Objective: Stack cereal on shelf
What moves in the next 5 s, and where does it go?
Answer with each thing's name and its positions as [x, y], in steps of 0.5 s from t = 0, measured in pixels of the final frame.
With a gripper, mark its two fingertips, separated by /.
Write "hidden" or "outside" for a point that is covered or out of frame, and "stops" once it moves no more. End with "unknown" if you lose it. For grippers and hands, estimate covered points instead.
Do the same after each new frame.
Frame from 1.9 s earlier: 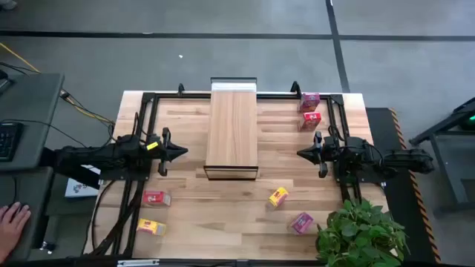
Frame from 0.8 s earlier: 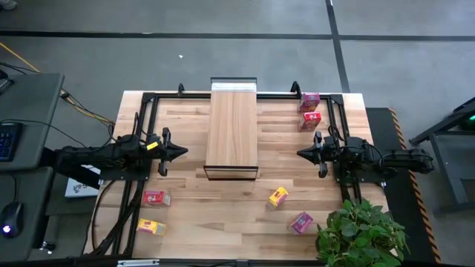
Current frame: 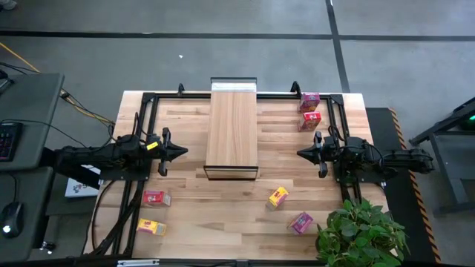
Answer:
robot's right gripper: [297, 153]/[297, 153] [297, 153]/[297, 153] [297, 153]/[297, 153] [297, 153]/[297, 153] [297, 153]/[297, 153] [297, 153]/[297, 153] [297, 153]/[297, 153] [297, 153]/[297, 153] [297, 152]/[297, 152] [331, 102]/[331, 102] [311, 123]/[320, 117]

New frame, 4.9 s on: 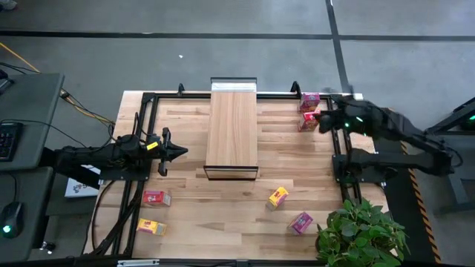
red cereal box: [310, 122] [310, 122] [310, 122] [310, 122] [304, 119] [279, 106] hidden hidden hidden hidden [249, 94]
robot's right gripper: [311, 116]/[319, 113] [312, 124]/[314, 112] [310, 121]/[310, 109] [309, 124]/[308, 113] [310, 123]/[310, 117] [295, 115]/[295, 111] [260, 95]/[260, 90] [258, 96]/[257, 91] [253, 98]/[252, 89] [250, 97]/[249, 86] [245, 92]/[245, 81]

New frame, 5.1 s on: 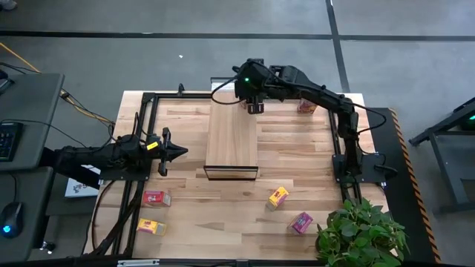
robot's left gripper: [188, 151]/[188, 151] [188, 151]/[188, 151] [188, 151]/[188, 151] [188, 151]/[188, 151] [188, 151]/[188, 151] [188, 151]/[188, 151] [188, 151]/[188, 151] [187, 150]/[187, 151] [182, 142]/[181, 145] [162, 174]/[158, 182] [160, 182]/[158, 192]
robot's right gripper: [246, 92]/[246, 80] [260, 109]/[260, 107] [258, 100]/[258, 100] [256, 89]/[256, 89] [253, 89]/[253, 89] [257, 86]/[257, 86] [262, 108]/[262, 108] [267, 132]/[267, 132] [275, 122]/[275, 122] [275, 124]/[275, 124] [275, 127]/[275, 127]

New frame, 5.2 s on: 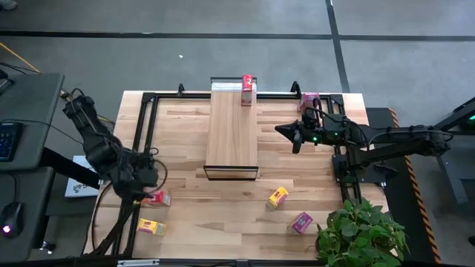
red cereal box: [157, 199] [157, 199] [157, 199] [157, 199] [157, 199] [157, 199] [156, 198] [154, 191] [169, 160] [195, 135] [221, 110]
robot's left gripper: [157, 186]/[153, 197] [154, 191]/[151, 202] [154, 186]/[151, 202] [155, 188]/[152, 205] [154, 191]/[153, 208] [156, 192]/[154, 208] [156, 194]/[154, 205] [150, 189]/[148, 199] [168, 148]/[170, 157] [208, 100]/[211, 109] [220, 100]/[222, 108]

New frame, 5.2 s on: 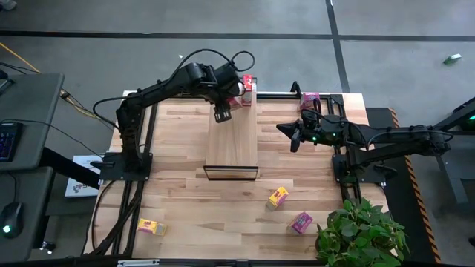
robot's left gripper: [223, 98]/[226, 107] [222, 94]/[225, 106] [221, 83]/[225, 94] [215, 109]/[216, 110] [225, 121]/[225, 121] [224, 110]/[224, 110] [226, 94]/[226, 94] [220, 95]/[220, 95] [232, 111]/[232, 111] [232, 106]/[232, 106] [231, 101]/[231, 101]

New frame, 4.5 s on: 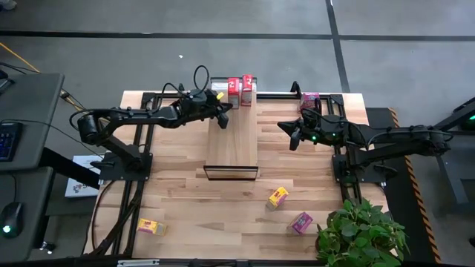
robot's left gripper: [232, 106]/[232, 106] [231, 101]/[231, 101] [219, 92]/[219, 92] [223, 95]/[223, 95] [227, 95]/[227, 95] [228, 96]/[228, 96] [205, 84]/[205, 84] [192, 85]/[192, 85] stops
robot's right gripper: [277, 123]/[277, 123] [278, 123]/[278, 123] [278, 123]/[278, 123] [278, 122]/[278, 122] [278, 122]/[278, 122] [278, 122]/[278, 122] [284, 103]/[285, 102] [287, 107]/[300, 103] [298, 102]/[312, 106] [304, 99]/[314, 110] [306, 95]/[313, 107]

